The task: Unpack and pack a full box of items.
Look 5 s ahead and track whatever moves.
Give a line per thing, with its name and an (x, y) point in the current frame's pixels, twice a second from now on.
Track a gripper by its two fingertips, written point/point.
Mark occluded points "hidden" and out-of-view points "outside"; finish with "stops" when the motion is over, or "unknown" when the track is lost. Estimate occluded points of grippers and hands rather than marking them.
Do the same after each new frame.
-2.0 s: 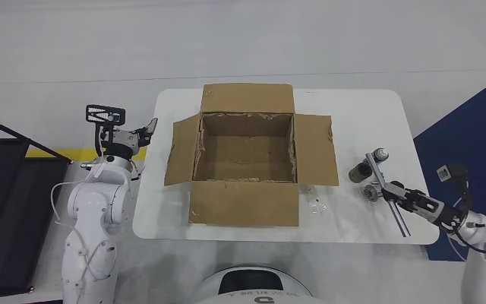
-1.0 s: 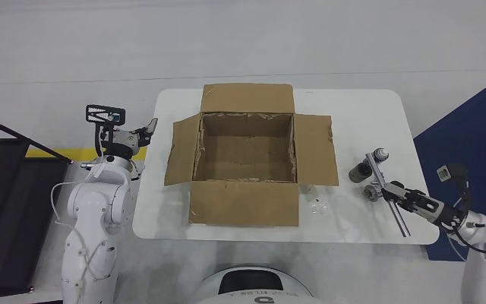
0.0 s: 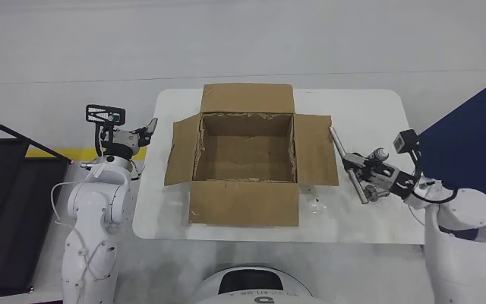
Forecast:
open cardboard box: (247, 154) (247, 154) (247, 154) (241, 151) (232, 147) stops
long metal rail: (348, 165) (308, 157) (285, 148) (274, 147) (260, 147) (257, 141) (250, 139) (241, 145) (243, 149) stops
robot's right gripper: (344, 157)/(344, 158) (297, 153)/(297, 153) (283, 142)/(284, 142) (276, 147)/(276, 148) (260, 142)/(260, 142) (274, 137)/(274, 137) (247, 132)/(247, 132) (247, 137)/(250, 139) (262, 126)/(277, 136) (339, 129)/(346, 145) (396, 160)/(396, 181)

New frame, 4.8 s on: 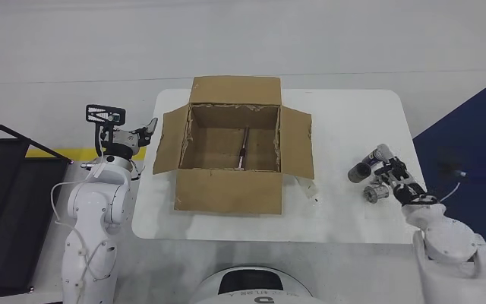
open cardboard box: (232, 144) (232, 144) (232, 144) (232, 144) (232, 144) (232, 144) (232, 144) (233, 144) (238, 145) (252, 146) (257, 146)
long metal rail: (243, 149) (243, 149) (243, 149) (243, 149) (243, 149) (243, 149) (243, 149) (243, 149) (247, 149) (258, 149) (262, 150)
silver metal spool: (376, 193) (375, 192) (375, 192) (379, 191) (386, 190) (384, 181) (366, 167) (345, 163) (325, 166) (300, 160) (264, 150)
robot's left gripper: (102, 113)/(158, 120) (102, 113)/(158, 120) (102, 113)/(158, 120) (102, 113)/(158, 120) (102, 113)/(158, 120) (102, 113)/(158, 120) (79, 116)/(136, 118) (122, 118)/(167, 132) (150, 115)/(189, 135) (169, 115)/(206, 138) (169, 115)/(206, 138)
robot's right gripper: (380, 144)/(382, 167) (389, 176)/(393, 198) (378, 182)/(385, 202) (374, 183)/(382, 201) (381, 189)/(384, 198) (402, 174)/(399, 181) (384, 161)/(378, 166) (348, 149)/(341, 154) (337, 152)/(330, 157) (286, 145)/(284, 150) (263, 138)/(265, 144)

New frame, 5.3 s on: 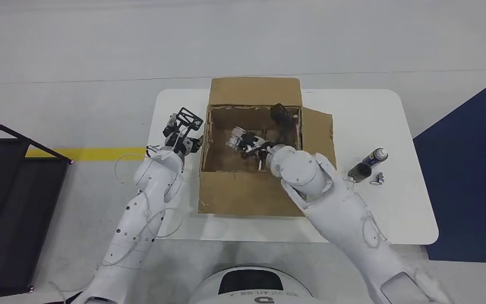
silver metal spool: (236, 141) (246, 131) (246, 135) (246, 138) stops
robot's right gripper: (237, 133)/(243, 138) (245, 124)/(253, 127) (240, 124)/(260, 134) (247, 112)/(267, 128) (357, 135)/(357, 157) (360, 135)/(363, 166) (397, 161)/(424, 192) (375, 165)/(411, 191) (375, 170)/(402, 187) (377, 172)/(392, 181) (388, 177)/(389, 178)

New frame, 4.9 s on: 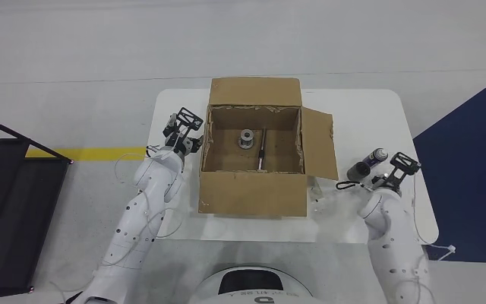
small metal fitting: (377, 179) (390, 164) (356, 150) hidden hidden hidden hidden (274, 149) stops
robot's right gripper: (388, 178)/(389, 178) (410, 164)/(410, 165) (350, 147)/(350, 147) (336, 147)/(337, 147) (278, 129)/(279, 129) (266, 137)/(266, 137) (266, 129)/(281, 134) (307, 129)/(323, 141) (360, 176)/(372, 192) (366, 167)/(375, 182) (362, 170)/(367, 176)

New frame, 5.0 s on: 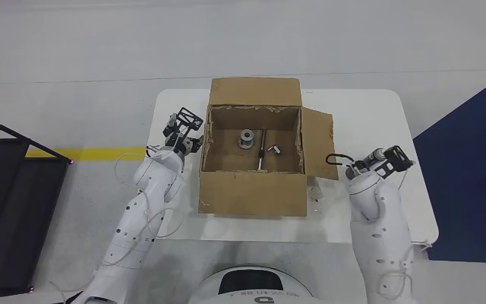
dark hollow cylinder: (357, 171) (358, 169) (340, 145) (256, 146) (254, 148) stops
robot's right gripper: (362, 170)/(367, 176) (368, 175)/(368, 176) (346, 152)/(346, 152) (258, 145)/(259, 145) (250, 143)/(250, 143) (249, 147)/(258, 147) (245, 135)/(267, 139) (368, 142)/(392, 181) (379, 141)/(397, 175) (379, 139)/(396, 165) (380, 147)/(389, 159)

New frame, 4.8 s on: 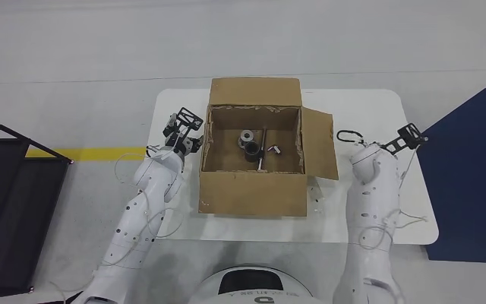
blue spray can: hidden (373, 140) (335, 139) (281, 138) (270, 134) stops
robot's right gripper: (379, 145)/(390, 161) (387, 144)/(396, 158) (340, 130)/(348, 140) (273, 134)/(288, 139) (268, 125)/(283, 131) (267, 127)/(281, 133) (256, 111)/(292, 137) (293, 113)/(319, 148) (350, 127)/(350, 168) (366, 141)/(337, 172) (378, 128)/(335, 155)

